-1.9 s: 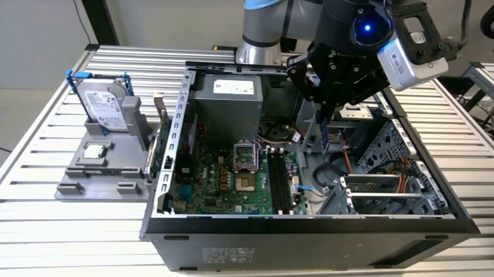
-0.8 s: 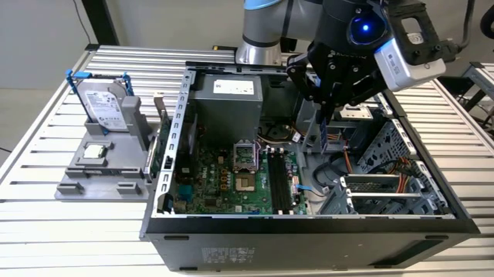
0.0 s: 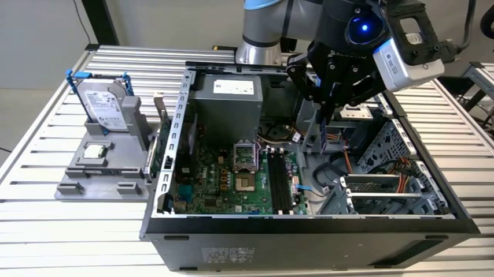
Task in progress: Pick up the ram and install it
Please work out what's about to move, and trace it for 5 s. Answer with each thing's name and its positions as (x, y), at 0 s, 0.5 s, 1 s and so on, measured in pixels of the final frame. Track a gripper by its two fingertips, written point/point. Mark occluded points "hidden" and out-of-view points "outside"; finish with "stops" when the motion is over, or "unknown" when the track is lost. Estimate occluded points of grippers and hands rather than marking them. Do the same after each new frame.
blue RAM stick: (323, 131) (323, 131) (322, 131) (321, 132) (320, 134) (320, 136) (320, 138) (318, 139) (315, 143) (312, 146) (309, 149)
gripper: (322, 120)/(322, 120) (322, 120)/(322, 120) (321, 121)/(321, 121) (321, 122)/(321, 122) (321, 124)/(321, 124) (320, 125)/(320, 125) (318, 127)/(318, 127) (315, 127)/(315, 127) (312, 131)/(312, 131) (309, 134)/(309, 134) (307, 138)/(307, 138)

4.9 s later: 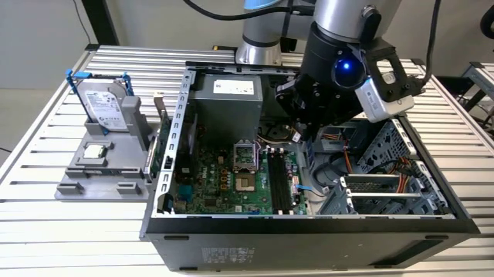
blue RAM stick: (310, 148) (307, 152) (305, 155) (304, 158) (304, 159) (303, 161) (302, 163) (301, 166) (300, 167) (298, 169) (297, 172)
gripper: (307, 137)/(307, 137) (306, 141)/(306, 141) (304, 144)/(304, 144) (303, 148)/(303, 148) (302, 149)/(302, 149) (301, 151)/(301, 151) (300, 154)/(300, 154) (299, 157)/(299, 157) (298, 159)/(298, 159) (296, 162)/(296, 162) (295, 164)/(295, 164)

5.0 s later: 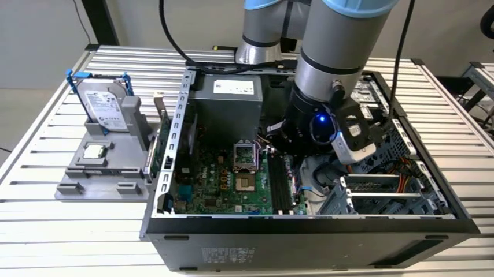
blue RAM stick: (297, 172) (296, 174) (295, 176) (294, 178) (293, 179) (293, 180) (292, 181) stops
gripper: (295, 164)/(295, 164) (293, 167)/(293, 167) (292, 169)/(292, 169) (291, 172)/(291, 172) (290, 173)/(290, 173) (289, 175)/(289, 175) stops

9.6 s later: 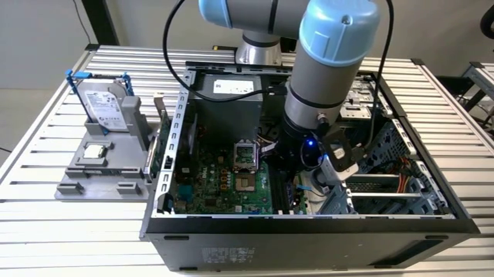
gripper: (288, 178)/(288, 178) (288, 178)/(288, 178) (287, 179)/(287, 179) (287, 180)/(287, 180) (287, 180)/(287, 180) (309, 176)/(267, 176) (312, 171)/(268, 171) (315, 164)/(270, 164) (318, 158)/(272, 158) (294, 162)/(294, 162) (294, 162)/(294, 162)

